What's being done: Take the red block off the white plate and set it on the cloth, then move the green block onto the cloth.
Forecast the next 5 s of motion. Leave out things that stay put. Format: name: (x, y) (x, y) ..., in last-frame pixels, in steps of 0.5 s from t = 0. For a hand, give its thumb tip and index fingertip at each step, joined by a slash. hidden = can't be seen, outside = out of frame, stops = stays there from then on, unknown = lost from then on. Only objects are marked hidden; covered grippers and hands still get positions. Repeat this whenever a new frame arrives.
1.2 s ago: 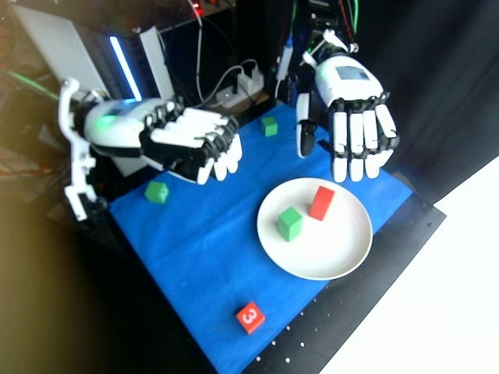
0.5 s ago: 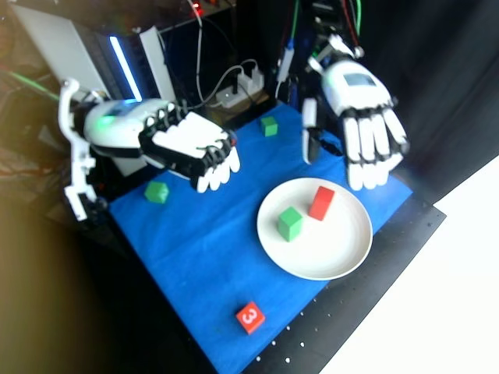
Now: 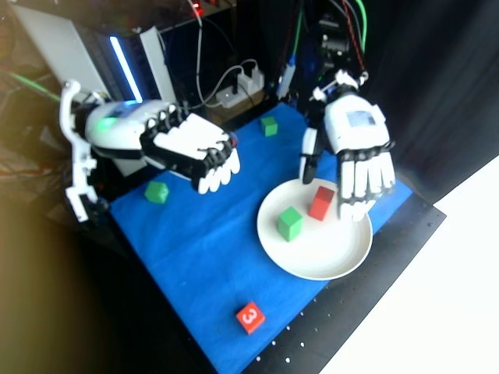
red rectangular block: (321, 203) (321, 203) (322, 201) (324, 180) (326, 156) (303, 122) (282, 114) (278, 139) (281, 153) stops
left robot hand: (196, 185)/(203, 192) (193, 187)/(200, 194) (194, 187)/(200, 194) (194, 187)/(200, 194) (193, 187)/(200, 192) (191, 190)/(196, 196) (189, 194)/(194, 200) (189, 195)/(194, 201) (189, 194)/(195, 200) (192, 195)/(198, 201) (207, 201)/(215, 208)
right robot hand: (306, 183)/(345, 220) (299, 195)/(327, 229) (306, 201)/(325, 216) (308, 187)/(330, 196) (310, 169)/(336, 171) (284, 125)/(297, 126) (264, 111)/(269, 113) (247, 122)/(257, 138) (238, 126)/(259, 152) (263, 120)/(303, 137) (299, 115)/(358, 117)

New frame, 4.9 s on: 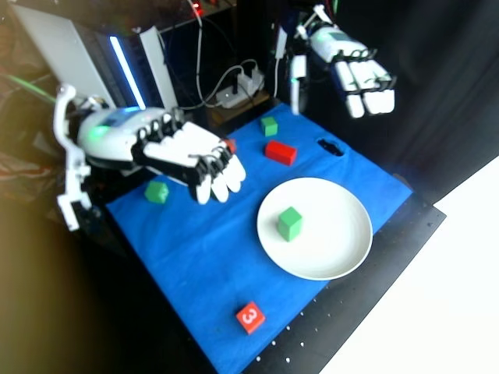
left robot hand: (195, 196)/(203, 203) (257, 225)/(264, 231) (285, 242)/(294, 241) (313, 258)/(324, 251) (296, 256)/(314, 254) (281, 252)/(298, 250) (270, 242)/(285, 242) (253, 216)/(273, 216) (231, 206)/(252, 202) (212, 208)/(229, 203) (192, 211)/(206, 204)
right robot hand: (297, 114)/(357, 117) (307, 118)/(364, 119) (305, 119)/(361, 121) (303, 120)/(357, 123) (305, 119)/(356, 122) (305, 119)/(358, 121) (304, 118)/(357, 122) (304, 117)/(357, 120) (304, 114)/(357, 116) (306, 111)/(359, 112) (307, 108)/(360, 108)

